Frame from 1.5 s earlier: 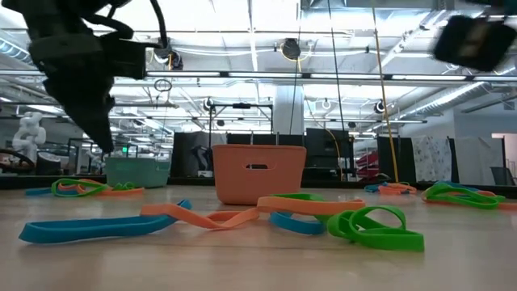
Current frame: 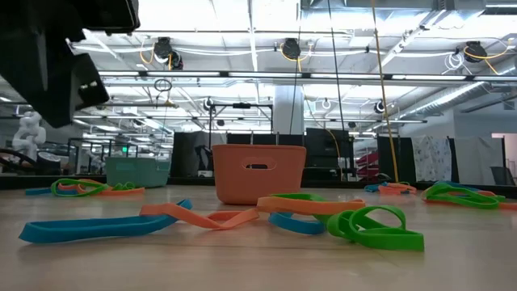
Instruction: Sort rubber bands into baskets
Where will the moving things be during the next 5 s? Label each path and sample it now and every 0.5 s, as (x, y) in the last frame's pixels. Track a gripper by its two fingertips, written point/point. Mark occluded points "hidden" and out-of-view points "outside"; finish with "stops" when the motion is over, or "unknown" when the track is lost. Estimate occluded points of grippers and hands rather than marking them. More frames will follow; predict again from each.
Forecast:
blue rubber band: (105, 225) (105, 225) (105, 225) (105, 225) (105, 225) (105, 225) (105, 225) (110, 224) (71, 196) (149, 93) (234, 27)
orange rubber band: (200, 217) (200, 217) (200, 217) (200, 217) (200, 217) (200, 217) (200, 217) (200, 217) (183, 212) (183, 211) (183, 216)
robot's left gripper: (61, 125)/(34, 97) (78, 118)/(46, 91) (32, 162)/outside (28, 148)/(23, 151) (47, 177)/(45, 182) (93, 144)/(80, 123) (117, 185)/(84, 167) (116, 235)/(88, 242) (70, 204)/(69, 204) (131, 65)/(130, 65) outside
robot's right gripper: outside outside outside (409, 5)/(401, 32) (377, 43)/(371, 63) (378, 43)/(371, 63) (376, 42)/(371, 62) (375, 40)/(370, 61) (374, 38)/(370, 60) (357, 10)/(353, 35) outside

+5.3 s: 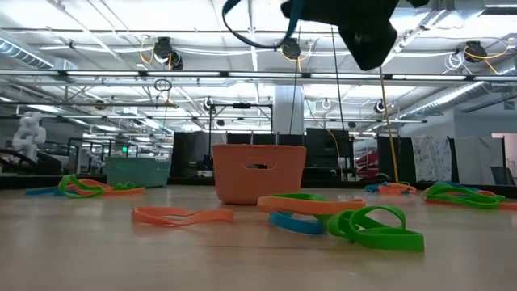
blue rubber band: (263, 17) (291, 14) (443, 21) hidden hidden hidden hidden hidden hidden hidden hidden
robot's left gripper: outside outside (195, 36)/(180, 31) (136, 29)/(124, 24) outside outside outside outside (147, 15)/outside (157, 40)/(147, 27) (158, 41)/(147, 28)
robot's right gripper: outside/(282, 11) outside outside outside outside outside outside (365, 105)/(372, 116) (249, 135)/(254, 139) (225, 167)/(231, 169) (242, 177)/(248, 177)

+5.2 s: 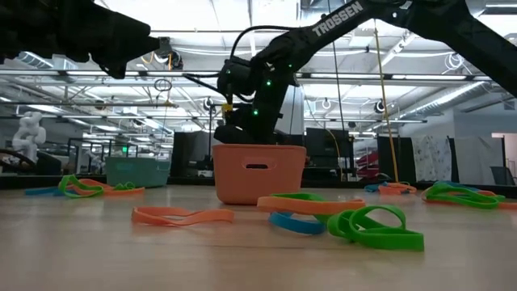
robot's left gripper: (158, 42)/(147, 28) (161, 47)/(151, 35) (161, 47)/(151, 34) (162, 48)/(152, 35) (164, 50)/(154, 37) stops
robot's right gripper: (244, 175)/(249, 174) (239, 169)/(245, 169) (245, 177)/(250, 177) (244, 190)/(249, 189) (242, 190)/(242, 190) (243, 143)/(243, 143) (260, 147)/(260, 147) (256, 177)/(260, 177) (252, 175)/(260, 176) (243, 169)/(251, 170) (231, 178)/(240, 179)

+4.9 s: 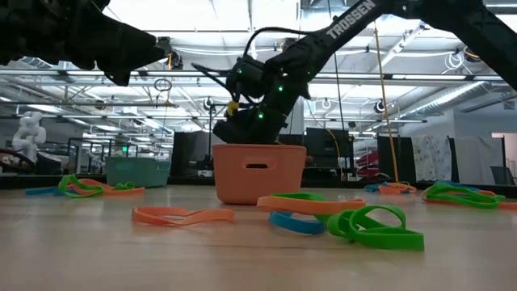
robot's left gripper: (163, 53)/(153, 40) (163, 53)/(153, 41) (163, 53)/(153, 41) (163, 53)/(153, 41) (162, 52)/(152, 40) (163, 46)/(152, 32) (192, 28)/(179, 8) outside outside (134, 15)/outside (131, 55)/(112, 44)
robot's right gripper: (233, 180)/(242, 181) (235, 170)/(244, 170) (221, 181)/(231, 181) (224, 188)/(225, 188) (229, 134)/(229, 134) (294, 85)/(294, 85) outside outside outside outside outside

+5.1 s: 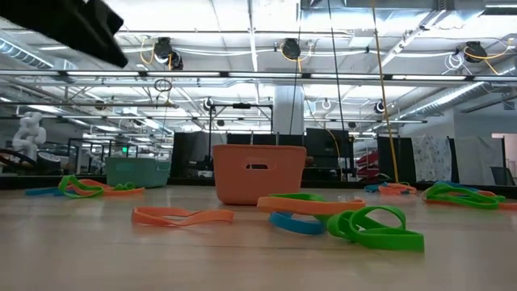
blue rubber band: (458, 188) (458, 188) (458, 188) (458, 188) (458, 187) (459, 178) (460, 169) (478, 111) (509, 65) hidden hidden
robot's left gripper: (125, 66)/(104, 57) (125, 69)/(103, 59) (133, 64)/(111, 54) (138, 65)/(124, 57) (133, 60)/(119, 50) (135, 57)/(121, 47) (140, 59)/(126, 48) (137, 66)/(125, 55) (112, 101)/(105, 91) (67, 142)/(60, 134) (51, 160)/(49, 159)
robot's right gripper: outside (490, 118)/(490, 115) (486, 180)/(486, 173) (468, 186)/(468, 181) (482, 181)/(480, 177) (473, 195)/(472, 191) (471, 175)/(471, 175) (473, 108)/(473, 108) outside outside outside

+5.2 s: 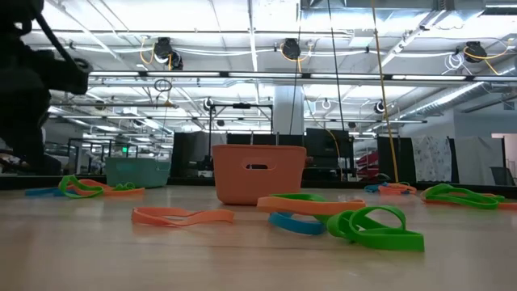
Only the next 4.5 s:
green rubber band: (80, 187) (80, 187) (80, 187) (87, 188) (99, 188) (111, 192) stops
blue rubber band: (49, 192) (49, 192) (49, 192) (64, 159) (104, 92) (176, 23) (195, 18) (201, 15) hidden hidden
robot's left gripper: (41, 169)/(40, 170) (39, 189)/(37, 196) (37, 195)/(37, 195) (24, 167)/(24, 167) (122, 65)/(121, 65) outside outside outside outside (176, 78)/(164, 76)
robot's right gripper: outside outside outside outside outside outside outside outside (214, 7)/(214, 7) outside

